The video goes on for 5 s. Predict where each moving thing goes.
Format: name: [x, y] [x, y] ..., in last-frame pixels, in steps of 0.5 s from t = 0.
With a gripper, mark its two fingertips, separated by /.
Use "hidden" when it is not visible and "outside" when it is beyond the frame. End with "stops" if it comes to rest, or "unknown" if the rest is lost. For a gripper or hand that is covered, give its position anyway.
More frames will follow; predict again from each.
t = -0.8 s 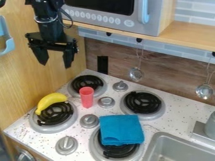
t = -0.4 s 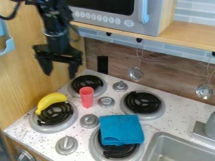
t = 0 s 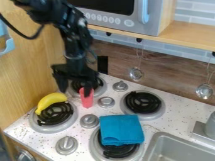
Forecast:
blue folded cloth: [121, 130] [121, 130] [121, 130] [122, 129] [127, 128] [132, 127] [132, 130] [126, 139] [119, 149] [115, 155] [121, 146]
black robot gripper: [63, 93]/[87, 97] [86, 115]/[108, 120] [102, 124]/[124, 131] [111, 128]/[132, 135] [118, 127]/[137, 135] [124, 125]/[143, 134] [125, 128]/[144, 137] [119, 140]/[139, 145] [113, 152]/[133, 154] [109, 159]/[130, 159] [117, 146]/[137, 151]

